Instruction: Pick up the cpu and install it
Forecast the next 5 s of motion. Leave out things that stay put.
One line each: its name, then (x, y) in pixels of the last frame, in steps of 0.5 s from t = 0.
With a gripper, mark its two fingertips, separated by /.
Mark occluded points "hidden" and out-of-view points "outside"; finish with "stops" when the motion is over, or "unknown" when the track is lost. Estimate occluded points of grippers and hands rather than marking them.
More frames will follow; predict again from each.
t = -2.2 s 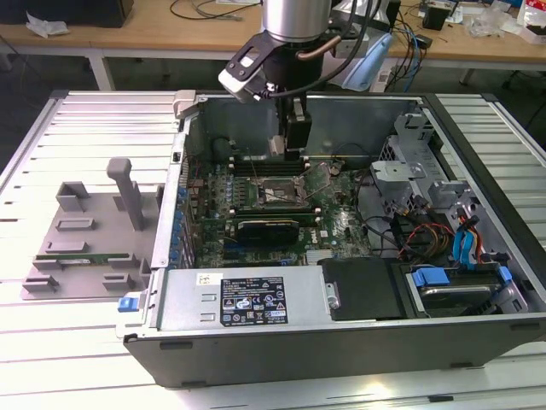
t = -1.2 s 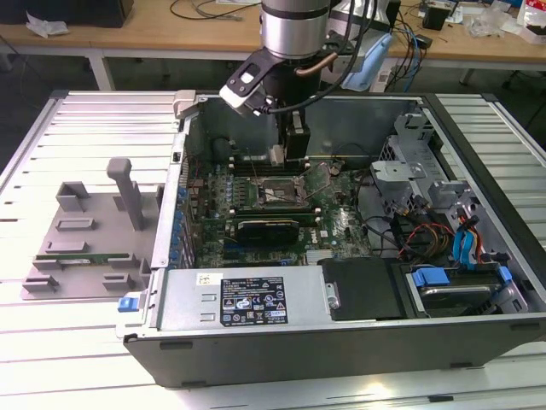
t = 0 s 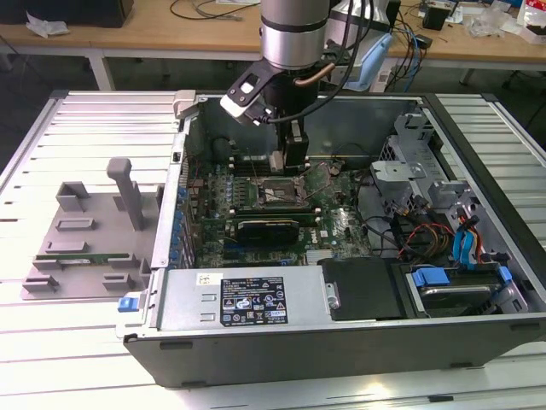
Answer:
square silver CPU: (287, 161) (287, 163) (286, 165) (286, 167) (285, 169) (285, 171) (284, 173) (284, 174) (284, 175) stops
gripper: (289, 175)/(285, 157) (289, 177)/(285, 158) (289, 178)/(284, 159) (289, 179)/(284, 160) (289, 181)/(284, 163) (288, 185)/(284, 166) (287, 187)/(283, 168) (287, 188)/(283, 170) (287, 189)/(283, 171) stops

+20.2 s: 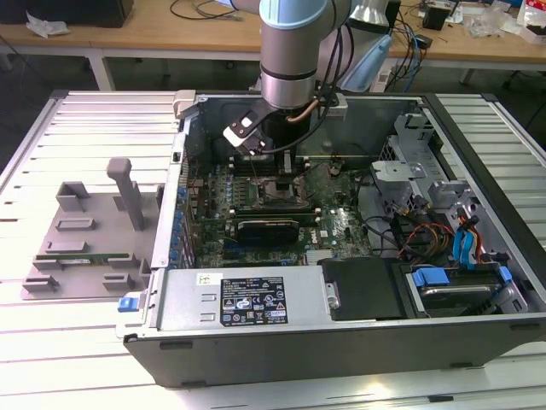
gripper: (283, 192)/(282, 185) (282, 188)/(282, 188) (281, 189)/(281, 189) (281, 191)/(281, 190) (281, 191)/(281, 191) (281, 192)/(281, 192) (281, 188)/(281, 188) (282, 179)/(282, 178) stops

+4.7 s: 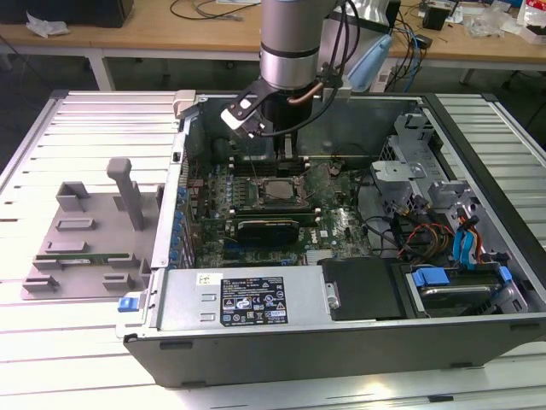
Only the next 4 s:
gripper: (282, 176)/(282, 176) (282, 176)/(282, 176) (283, 171)/(283, 171) (284, 164)/(284, 163) (284, 163)/(284, 163) (293, 163)/(293, 163) (303, 163)/(303, 163) (307, 163)/(307, 162) (312, 163)/(312, 162)

